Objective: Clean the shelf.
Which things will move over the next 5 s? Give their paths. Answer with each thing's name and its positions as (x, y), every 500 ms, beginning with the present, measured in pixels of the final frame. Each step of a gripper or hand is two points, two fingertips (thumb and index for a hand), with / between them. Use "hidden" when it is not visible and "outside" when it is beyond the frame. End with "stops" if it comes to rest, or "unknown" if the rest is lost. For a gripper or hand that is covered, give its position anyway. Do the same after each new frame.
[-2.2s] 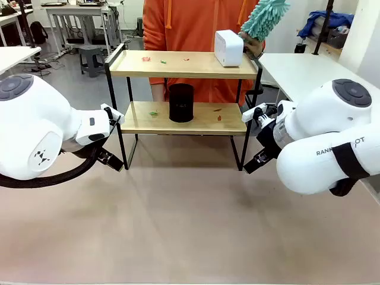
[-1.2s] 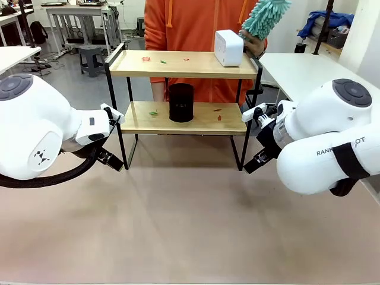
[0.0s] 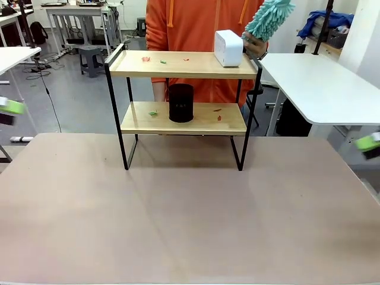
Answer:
teal microfiber duster: (271, 18) (277, 24) (292, 75) (294, 85) (293, 87) (291, 86) (290, 86) (290, 84) (291, 81) (314, 77) (343, 100)
human hand with wristwatch: (250, 31)/(243, 34) (252, 40)/(246, 44) (276, 64)/(261, 85) (283, 70)/(263, 92) (283, 70)/(263, 92) (281, 69)/(262, 92) (279, 69)/(261, 92) (276, 67)/(260, 87) (264, 88)/(258, 102) (247, 123)/(251, 132) (243, 121)/(247, 130)
robot's left gripper: (17, 114)/(14, 126) outside outside stops
robot's right gripper: (370, 159)/(365, 145) outside outside outside (320, 101)/(320, 71) (306, 103)/(304, 74) (301, 94)/(301, 92) (303, 94)/(303, 92) (304, 99)/(303, 95) (336, 97)/(335, 93) outside

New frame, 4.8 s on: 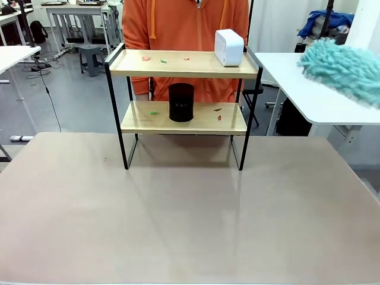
teal microfiber duster: (347, 74) (337, 140) (337, 151) (337, 150) (336, 147) (328, 71) (295, 40) (285, 44) (252, 28) (235, 39) (229, 48)
white digital clock: (229, 48) (229, 48) (229, 48) (229, 39) (215, 17) (204, 8) (202, 10) (205, 9) hidden hidden hidden
human hand with wristwatch: (239, 119)/(243, 128) (249, 125)/(254, 133) (221, 39)/(246, 30) (217, 22)/(246, 3) (209, 11)/(219, 4) (200, 1)/(200, 6) (194, 3)/(197, 4) (199, 2)/(201, 3) outside (234, 5)/(237, 1) (237, 7)/(240, 1)
robot's right gripper: outside outside outside outside outside outside (368, 62)/(365, 62) (352, 66)/(350, 66) (296, 50)/(293, 50) (256, 53)/(252, 53) (254, 66)/(250, 66)

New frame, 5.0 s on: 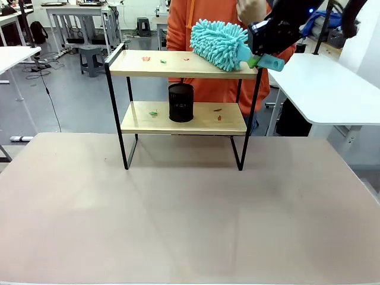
teal microfiber duster: (229, 48) (216, 53) (197, 60) (205, 70) (246, 54) (306, 42) (353, 86) (351, 103) stops
white digital clock: hidden hidden hidden hidden hidden hidden (231, 15) (230, 44) (230, 49) stops
black cylindrical pen holder: (181, 103) (181, 103) (181, 103) (181, 103) (181, 103) (181, 103) (181, 103) (181, 103) (181, 103) (186, 89) (199, 53)
larger pink paper scrap: (146, 59) (143, 66) (137, 78) hidden (157, 186) stops
small green paper scrap: (163, 62) hidden hidden (164, 178) stops
small pink paper scrap: (186, 59) hidden hidden (207, 185) stops
human hand with wristwatch: (237, 7)/(240, 1) (238, 7)/(241, 1) (235, 7)/(238, 2) (233, 7)/(236, 2) (232, 7)/(235, 2) outside (222, 7)/(228, 7) (215, 21)/(228, 27) (196, 34)/(206, 40) (190, 70)/(198, 76) (205, 43)/(203, 49)
robot's right gripper: (254, 66)/(250, 66) (238, 73)/(234, 73) (223, 80)/(220, 80) (283, 81)/(284, 81) (309, 84)/(312, 83) outside outside outside stops

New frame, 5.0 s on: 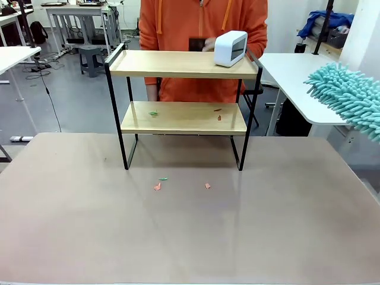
teal microfiber duster: (351, 101) (349, 102) (321, 135) (294, 133) (285, 142) (268, 131) (260, 118) (250, 114) (243, 112) (238, 112) (226, 115)
black cylindrical pen holder: (199, 53) (206, 14) (202, 18) (199, 14) (208, 12) (221, 9) (229, 9) (233, 9) stops
thin red paper scrap: (217, 110) (217, 110) (217, 110) hidden hidden hidden (217, 110) (217, 110) (217, 110) (216, 110) (204, 112)
small red paper scrap: (219, 118) (219, 118) (219, 118) hidden hidden hidden (219, 118) (219, 118) (219, 118) (219, 118) (208, 119)
human hand with wristwatch: (205, 43)/(203, 49) (211, 2)/(209, 8) (209, 5)/(205, 15) (205, 1)/(201, 9) (214, 1)/(211, 8) (228, 0)/(225, 4) (236, 0)/(233, 5) (240, 0)/(236, 6) stops
robot's right gripper: outside outside outside (361, 176)/(361, 176) (345, 179)/(344, 179) (305, 163)/(302, 162) (287, 146)/(284, 145) (270, 144)/(266, 143) (254, 143)/(250, 142) (250, 139)/(246, 138) (239, 144)/(235, 142)

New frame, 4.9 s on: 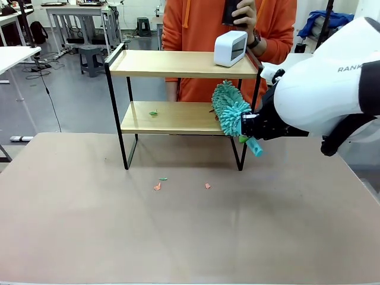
teal microfiber duster: (234, 114) (195, 120) (183, 127) (186, 140) (208, 155) (261, 128) (298, 111) (320, 109) (343, 106) (351, 105) (350, 105)
black cylindrical pen holder: (234, 9) (234, 9) (233, 10) (232, 11) (230, 11) (229, 11) (228, 12) (226, 13) (224, 13) (215, 54) (208, 91)
larger green paper scrap: (153, 113) (153, 113) (136, 120) (127, 154) (131, 183) stops
thin red paper scrap: (212, 111) (173, 117) (160, 153) (152, 175) stops
small red paper scrap: (216, 118) (176, 123) hidden hidden hidden hidden hidden hidden hidden hidden hidden
human hand with wristwatch: (240, 1)/(236, 7) (240, 1)/(236, 7) (239, 1)/(235, 8) (238, 1)/(234, 9) (237, 1)/(232, 9) (236, 1)/(231, 9) (234, 1)/(229, 10) (232, 1)/(227, 11) (231, 1)/(225, 12) (221, 44)/(217, 54) (217, 77)/(215, 89)
robot's right gripper: (243, 143)/(240, 142) (211, 149)/(207, 148) (197, 156)/(194, 155) (232, 163)/(230, 163) (278, 179)/(279, 179) (314, 179)/(316, 179) outside outside outside outside outside

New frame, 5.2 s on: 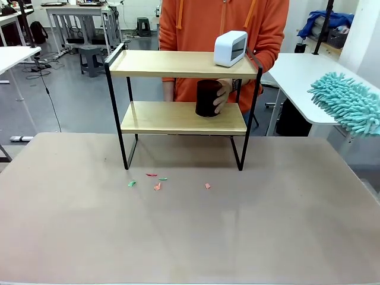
teal microfiber duster: (350, 105) (322, 84) (294, 62) (277, 109) (255, 159) (244, 174) (239, 169) (237, 166) stops
black cylindrical pen holder: (208, 98) (202, 99) (197, 100) stops
human hand with wristwatch: (217, 81)/(217, 94) (220, 87)/(223, 97) (223, 94)/(229, 101) outside (250, 119)/(252, 129) (248, 121)/(250, 130) stops
robot's left gripper: outside outside outside/(38, 162) (3, 143)/(41, 160) (76, 149)/(102, 161) (143, 167)/(158, 167) (172, 191)/(190, 183) (177, 207)/(194, 197) (189, 200)/(193, 197) (192, 196)/(195, 193) (192, 197)/(195, 194)
robot's right gripper: outside outside outside outside outside (359, 151)/(366, 152) (350, 148)/(356, 149) (346, 148)/(352, 149) (346, 148)/(353, 149) (346, 148)/(352, 149) (334, 141)/(371, 145)

